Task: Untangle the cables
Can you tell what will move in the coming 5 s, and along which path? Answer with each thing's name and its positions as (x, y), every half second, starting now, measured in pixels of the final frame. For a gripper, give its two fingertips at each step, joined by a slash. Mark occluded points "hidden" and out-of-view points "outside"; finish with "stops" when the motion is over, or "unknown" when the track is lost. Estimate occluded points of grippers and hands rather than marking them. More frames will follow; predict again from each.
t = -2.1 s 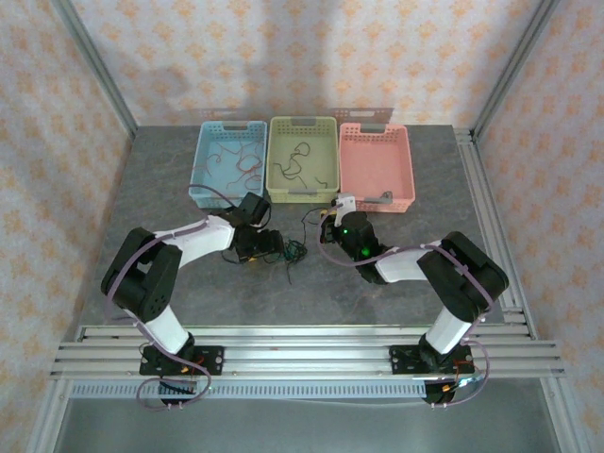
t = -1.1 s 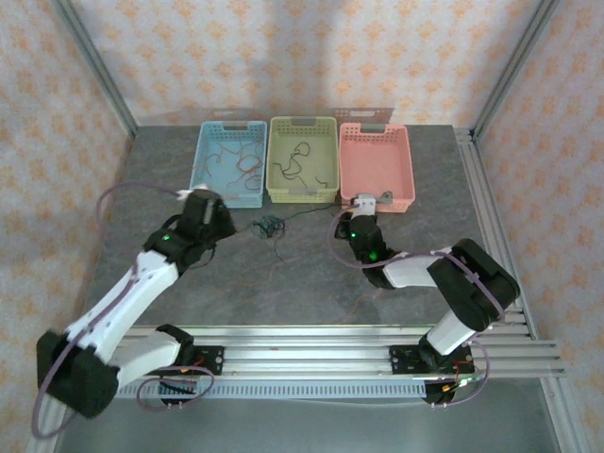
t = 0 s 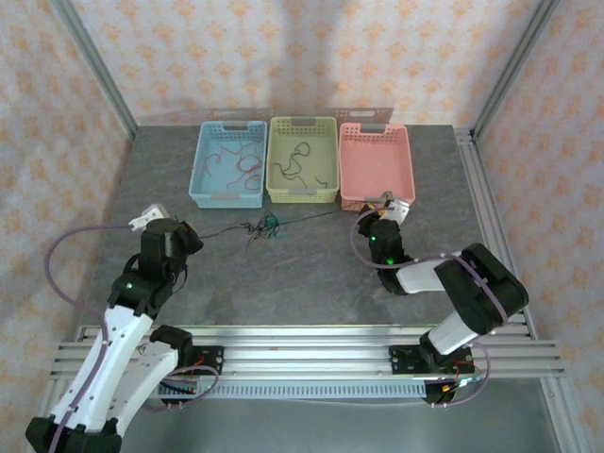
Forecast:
black cable: (268, 224) (275, 227) (270, 201) (211, 218) (153, 236) (221, 242) (261, 247) (260, 252) (259, 258) (259, 259) (259, 250)
black cable: (264, 226) (261, 242) (261, 213) (211, 222) (162, 231) (233, 234) (276, 237) (278, 241) (281, 245) (281, 246) (284, 240)
black cable: (261, 229) (259, 245) (257, 218) (208, 227) (159, 236) (231, 237) (275, 239) (277, 243) (279, 247) (279, 249) (281, 243)
green cable: (270, 226) (267, 244) (265, 211) (208, 228) (150, 245) (230, 247) (277, 250) (277, 254) (277, 258) (277, 261) (280, 255)
robot's left gripper: (186, 227)/(186, 227) (214, 207)/(214, 207) (205, 175)/(205, 175) (178, 161)/(178, 161) (166, 151)/(166, 151) (257, 178)/(257, 178) (268, 191)/(268, 191) (281, 197)/(281, 197) (285, 200)/(285, 200) (290, 203)/(290, 203) (281, 199)/(281, 199)
robot's right gripper: (370, 204)/(380, 208) (344, 207)/(359, 207) (354, 205)/(376, 209) (358, 206)/(380, 211) (358, 207)/(380, 212) (329, 212)/(346, 209) (306, 225)/(321, 215) (289, 244)/(302, 227) (288, 244)/(295, 233) (289, 242)/(291, 239) (292, 237)/(292, 237)

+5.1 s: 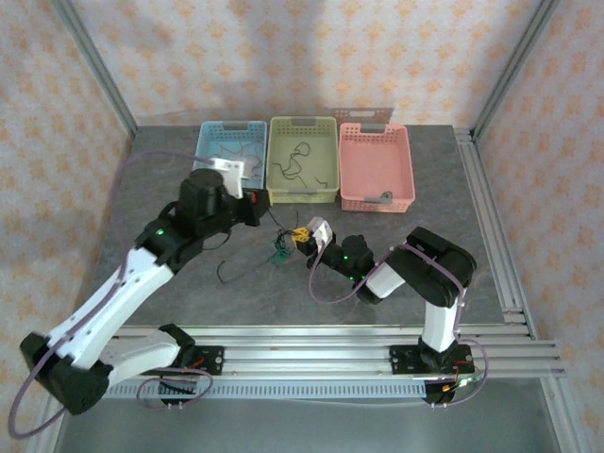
black cable: (259, 247) (223, 203) (184, 219) (224, 148) (287, 102) (311, 165) (308, 184) (304, 202) stops
black cable: (285, 238) (309, 217) (336, 210) (337, 212) (335, 213) (332, 214) (330, 214) (332, 214) (344, 210) (356, 206) (356, 206)
black cable: (282, 242) (304, 220) (333, 213) (335, 214) (332, 215) (330, 217) (328, 217) (329, 217) (341, 213) (354, 208) (353, 208)
green cable: (280, 254) (300, 221) (331, 220) (332, 222) (328, 225) (325, 227) (323, 227) (325, 226) (338, 220) (350, 215) (347, 217)
robot's left gripper: (270, 193)/(270, 193) (149, 179)/(149, 179) (133, 177)/(133, 177) (208, 118)/(208, 118) (244, 41)/(244, 41) (295, 177)/(295, 177) (270, 146)/(298, 140) (260, 151)/(288, 148) (296, 195)/(316, 199) (305, 212)/(320, 216) (308, 208)/(312, 209)
robot's right gripper: (294, 233)/(294, 233) (323, 215)/(324, 215) (352, 210)/(352, 210) (349, 210)/(349, 210) (347, 211)/(347, 211) (346, 211)/(346, 211) (344, 212)/(345, 212) (342, 211)/(342, 211) (362, 209)/(362, 209) stops

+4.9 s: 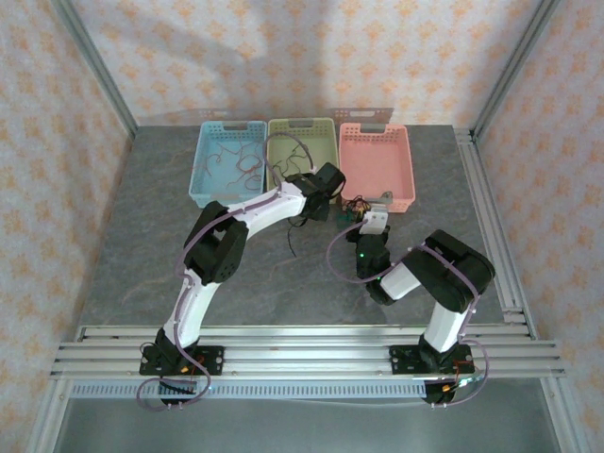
black cable: (303, 207) (305, 201) (308, 174) (308, 164) (312, 163) stops
black cable: (356, 206) (355, 206) (354, 206) (351, 206) (344, 208) (326, 212) (317, 213) (314, 211) (323, 202) stops
black cable: (353, 208) (352, 208) (351, 208) (348, 208) (342, 211) (323, 215) (315, 215) (312, 213) (321, 206) (323, 209) (323, 211)
green cable: (347, 217) (345, 217) (343, 217) (343, 216) (338, 218) (320, 225) (312, 226) (309, 225) (319, 218) stops
robot's left gripper: (307, 208)/(313, 209) (311, 206)/(311, 206) (315, 155)/(315, 155) (299, 146)/(305, 147) (269, 154)/(294, 155) (271, 207)/(293, 211) (283, 215)/(304, 220) (281, 215)/(302, 221) (282, 217)/(302, 223) (289, 220)/(308, 227) (291, 222)/(308, 230)
robot's right gripper: (367, 208)/(367, 208) (365, 208)/(366, 208) (364, 208)/(365, 208) (363, 208)/(363, 208) (356, 208)/(356, 208) (339, 210)/(339, 210) (327, 211)/(327, 211) (325, 209)/(325, 209) (342, 196)/(342, 196) (340, 202)/(340, 202) (339, 203)/(339, 203)

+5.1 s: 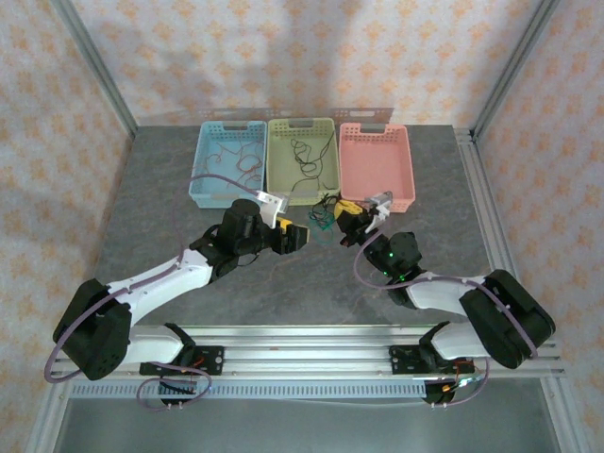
black cable: (325, 207) (340, 200) (327, 207) (324, 207) (320, 208) (315, 210) (317, 212) stops
black cable: (323, 211) (336, 205) (324, 211) (321, 211) (318, 212) (313, 214) (314, 217) stops
green cable: (322, 221) (330, 211) (319, 220) (317, 219) (314, 219) (309, 218) (310, 224) (311, 228) (311, 229) (310, 230) (302, 231)
robot's left gripper: (292, 223)/(309, 230) (294, 222)/(310, 230) (298, 227)/(313, 235) (300, 226)/(315, 235) (298, 226)/(313, 234) (293, 222)/(311, 230) (287, 227)/(304, 236) (276, 225)/(296, 235) (282, 227)/(298, 231) (293, 227)/(303, 230) (299, 230)/(300, 230)
robot's right gripper: (339, 203)/(339, 203) (354, 199)/(354, 199) (342, 204)/(342, 204) (335, 206)/(335, 206) (335, 205)/(335, 205) (331, 209)/(331, 209) stops

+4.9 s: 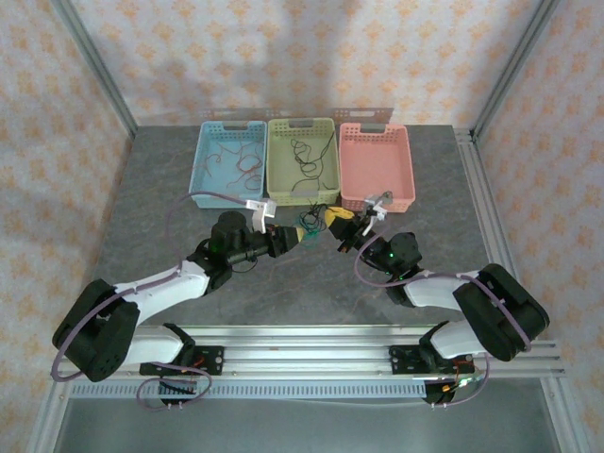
black cable: (314, 216) (329, 210) (344, 203) (343, 202) (337, 201) (329, 200) (316, 193) (300, 170) (300, 162) (302, 168) (301, 170)
black cable: (312, 220) (306, 216) (299, 212) (298, 226) (299, 244) (302, 259) (317, 259) (323, 259) stops
green cable: (310, 231) (271, 228) (232, 225) (232, 224) (240, 223) (250, 225) (265, 235) (271, 239) stops
robot's left gripper: (297, 230)/(302, 231) (259, 220)/(259, 220) (176, 239)/(176, 239) (144, 244)/(144, 244) (147, 235)/(147, 235) (212, 222)/(212, 222) (227, 236)/(227, 236) stops
robot's right gripper: (328, 211)/(328, 211) (349, 205)/(349, 205) (379, 209)/(379, 209) (397, 211)/(397, 211) (394, 211)/(394, 211) (350, 207)/(350, 207) (340, 202)/(340, 202) (324, 173)/(324, 173) (313, 162)/(327, 165) (291, 209)/(304, 201) (293, 242)/(302, 226)

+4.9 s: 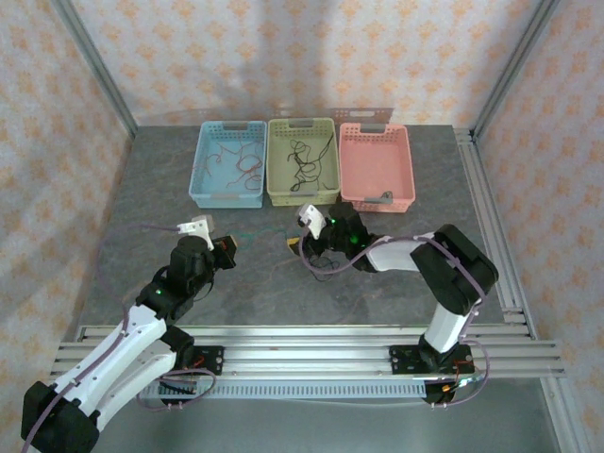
black cable: (323, 259) (323, 259) (323, 259) (323, 260) (334, 251) (353, 234) (372, 218) (379, 211) stops
green cable: (271, 239) (271, 239) (271, 239) (271, 238) (275, 220) (282, 193) (290, 166) (325, 153) (379, 149) (378, 166) (377, 176)
robot's left gripper: (231, 237)/(231, 237) (231, 238)/(231, 238) (231, 238)/(231, 238) (231, 237)/(231, 237) (208, 232)/(208, 232) (180, 224)/(180, 224) (228, 175)/(228, 175) (310, 134)/(310, 134) (349, 135)/(349, 135) (349, 145)/(349, 145) (341, 158)/(370, 162)
robot's right gripper: (289, 241)/(299, 225) (308, 240)/(315, 230) (303, 240)/(312, 228) (304, 242)/(306, 240) (332, 216)/(332, 216) (374, 198)/(374, 198) (388, 199)/(388, 199) (396, 196)/(397, 196) stops

